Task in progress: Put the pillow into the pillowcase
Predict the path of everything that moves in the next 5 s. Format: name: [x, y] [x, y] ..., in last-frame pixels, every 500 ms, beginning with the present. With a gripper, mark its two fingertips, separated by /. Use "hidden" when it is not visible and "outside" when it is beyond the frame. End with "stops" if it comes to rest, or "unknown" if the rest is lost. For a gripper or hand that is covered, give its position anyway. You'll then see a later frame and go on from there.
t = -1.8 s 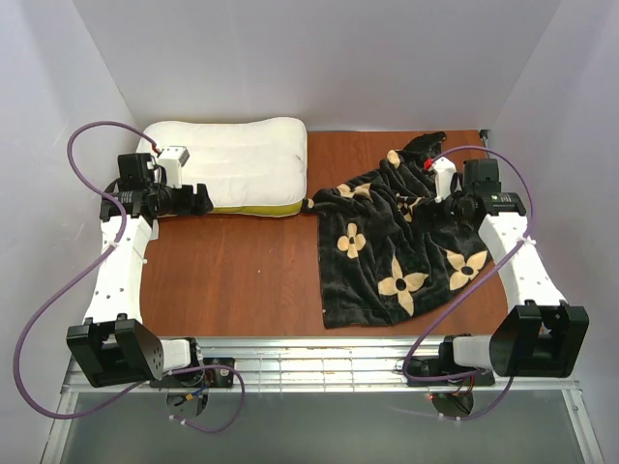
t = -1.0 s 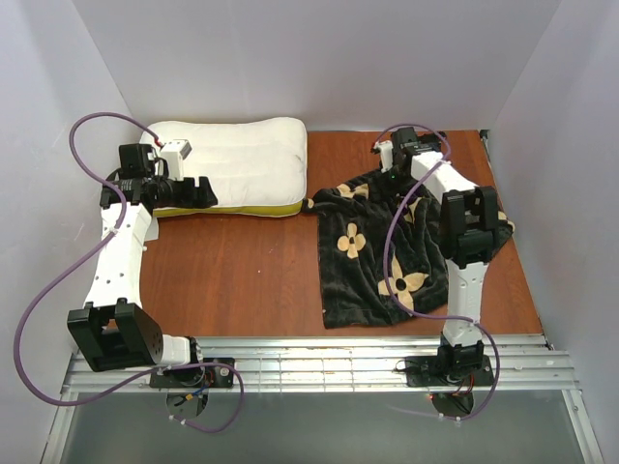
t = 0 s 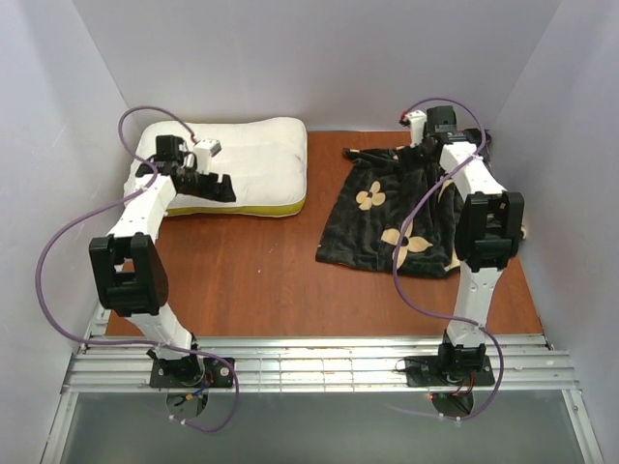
white pillow with yellow edge: [221, 168] [221, 168] [221, 168] [220, 174] [218, 179] [219, 192] [222, 215] [213, 239] [208, 244] stops
black flower-patterned pillowcase: [423, 210] [423, 210] [413, 214] [411, 217] [409, 221] stops
left gripper: [235, 201]/[232, 186] [250, 170]/[247, 156] [250, 170]/[246, 156] [249, 178]/[249, 168] [249, 187]/[253, 180] [248, 200]/[254, 196] [245, 211]/[251, 208] [240, 240]/[246, 237] [239, 249]/[245, 246] stops
right gripper: [399, 163]/[397, 153] [341, 202]/[336, 197] [346, 232]/[339, 226] [365, 223]/[358, 216] [384, 213]/[377, 205] [401, 204]/[394, 195] [389, 202]/[382, 194] [382, 202]/[376, 195] [382, 199]/[376, 193] [389, 195]/[383, 189] [387, 194]/[381, 189]

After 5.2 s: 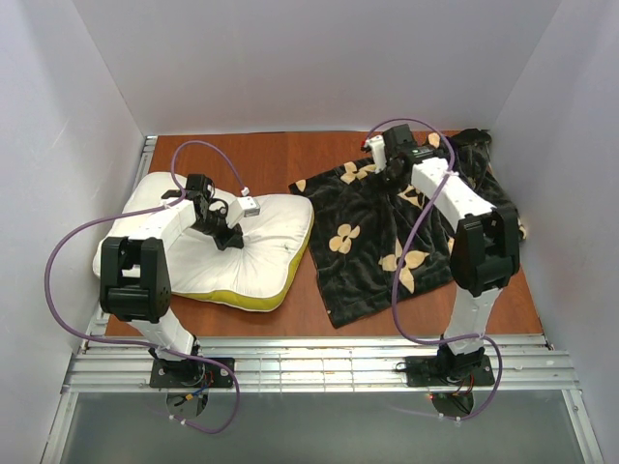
white pillow with yellow edge: [206, 244] [205, 243] [205, 241] [206, 232] [206, 232] [190, 234] [181, 235] [181, 234] [183, 238] [198, 230] [237, 238]
left gripper: [238, 249]/[244, 246] [238, 248]/[244, 246] [238, 246]/[244, 244] [244, 216]/[256, 212] [320, 225]/[325, 221] [292, 228]/[297, 224] [276, 225]/[282, 221] [260, 200]/[273, 197] [220, 244]/[233, 243] [222, 237]/[229, 234] [249, 235]/[255, 232]
right gripper: [382, 195]/[376, 189] [391, 201]/[386, 196] [399, 193]/[394, 188] [393, 195]/[388, 190] [398, 193]/[394, 188] [404, 189]/[400, 184] [404, 192]/[400, 187] [400, 191]/[396, 186] [399, 196]/[396, 191] stops

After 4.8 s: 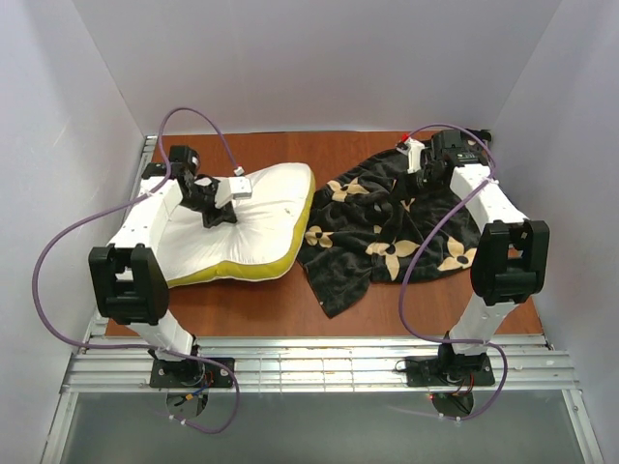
white pillow with yellow edge: [221, 226] [260, 256] [283, 242] [291, 222] [292, 215] [291, 217] [291, 214] [291, 207] [291, 200] [297, 200] [306, 208]
black flower-patterned pillowcase: [402, 219] [402, 219] [406, 218] [408, 218] [409, 218] [410, 218] [410, 218] [411, 216] [411, 214] [412, 208] [414, 209]
left gripper: [231, 223]/[237, 220] [277, 251]/[282, 248] [301, 242]/[307, 239] [315, 227]/[321, 225] [315, 234]/[327, 231] [324, 261]/[339, 256] [338, 272]/[350, 266] [340, 252]/[348, 248] [341, 233]/[347, 230] [351, 223]/[357, 220] [369, 243]/[375, 239]
right gripper: [398, 197]/[394, 192] [396, 193]/[392, 188] [395, 197]/[391, 193] [388, 194]/[384, 189] [399, 216]/[395, 207] [409, 239]/[405, 228] [404, 245]/[400, 234] [394, 244]/[390, 234] [383, 243]/[379, 235] [386, 234]/[382, 227] [380, 246]/[376, 240]

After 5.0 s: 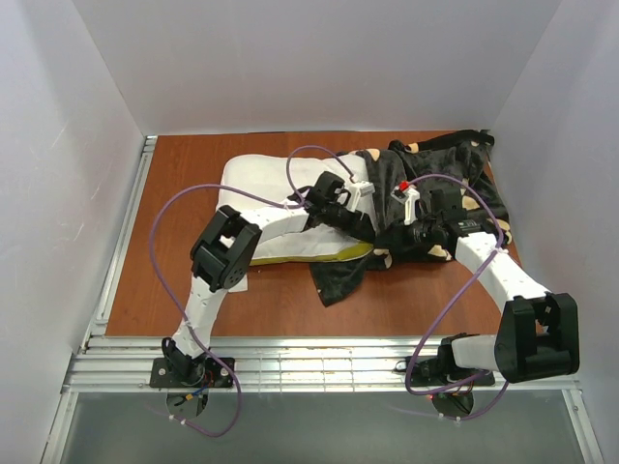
white pillow with yellow edge: [306, 208] [304, 208] [309, 209] [309, 207] [300, 228] [296, 239] [295, 241] [295, 241] [295, 241] [295, 243] [306, 245]
black flower-patterned pillowcase: [414, 209] [412, 210] [412, 211] [399, 212] [391, 234] [389, 246] [389, 249] [389, 249] [389, 249] [390, 250] [393, 254]
left gripper: [369, 243]/[375, 239] [333, 254]/[346, 250] [341, 249]/[351, 245] [342, 227]/[348, 223] [333, 262]/[339, 257] [314, 224]/[324, 218] [307, 201]/[320, 196] [306, 207]/[320, 203] [296, 203]/[310, 199] [298, 202]/[306, 199] [316, 194]/[321, 189]
right gripper: [380, 246]/[376, 240] [379, 250]/[375, 245] [373, 254]/[369, 249] [354, 228]/[350, 222] [341, 259]/[337, 253] [362, 217]/[360, 207] [372, 183]/[371, 170] [358, 177]/[357, 164] [358, 184]/[352, 175] [356, 182]/[350, 177] [333, 176]/[329, 171]

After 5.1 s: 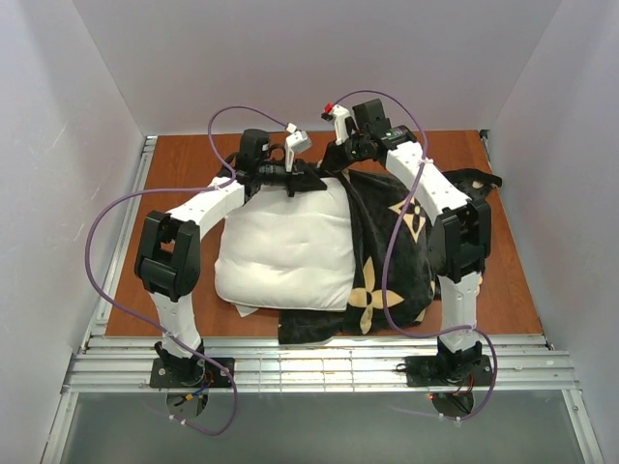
white pillow with yellow edge: [310, 246] [305, 246] [299, 247] [297, 247] [297, 247] [313, 222] [318, 210] [322, 203] [317, 192] [330, 209] [328, 222]
black flower-patterned pillowcase: [394, 255] [381, 248] [369, 240] [364, 235] [364, 235] [360, 218] [353, 204] [357, 198] [355, 188] [363, 204] [364, 217]
left gripper: [322, 190]/[327, 186] [298, 199]/[304, 192] [274, 208]/[281, 199] [275, 286]/[291, 276] [268, 311]/[281, 305] [298, 245]/[303, 241] [306, 233]/[311, 228] [315, 222]/[320, 217] [304, 198]/[309, 193] [324, 218]/[328, 213] [297, 232]/[305, 224]
right gripper: [326, 174]/[322, 169] [336, 182]/[332, 174] [346, 190]/[343, 179] [331, 246]/[323, 238] [337, 248]/[331, 242] [319, 213]/[314, 207] [338, 224]/[334, 217] [382, 260]/[379, 247] [363, 234]/[360, 227] [339, 257]/[335, 251] [334, 240]/[330, 234]

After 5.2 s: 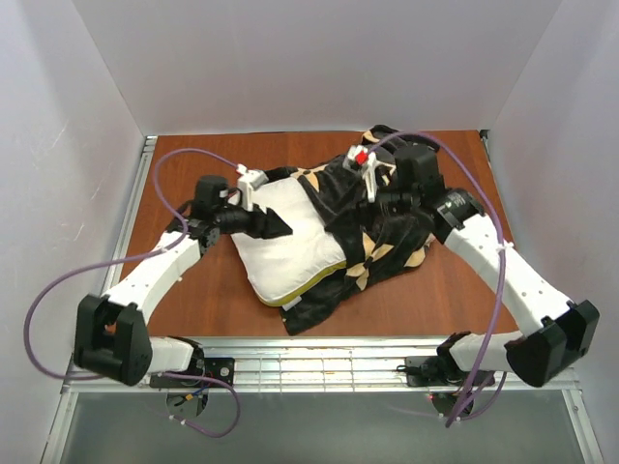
white pillow with yellow edge: [327, 228] [324, 228] [334, 229] [338, 244] [329, 270] [326, 279] [327, 276] [329, 275] [332, 274] [334, 247] [336, 212]
black flower-patterned pillowcase: [364, 222] [365, 222] [371, 222] [373, 230] [369, 262] [371, 291] [376, 288] [377, 285] [377, 283] [370, 247] [360, 201]
left gripper: [283, 238]/[292, 229] [252, 236]/[255, 224] [269, 229]/[271, 221] [279, 237]/[283, 232] [265, 245]/[268, 240] [261, 230]/[263, 225] [264, 243]/[267, 238] [273, 243]/[276, 238] [283, 240]/[286, 235] [280, 233]/[283, 228] [270, 224]/[273, 219]
right gripper: [333, 231]/[328, 224] [317, 215]/[311, 206] [300, 208]/[295, 201] [283, 218]/[279, 213] [262, 245]/[258, 239] [259, 230]/[254, 224] [292, 191]/[284, 183] [290, 185]/[283, 178] [279, 187]/[274, 181] [279, 188]/[275, 181] [284, 187]/[280, 179]

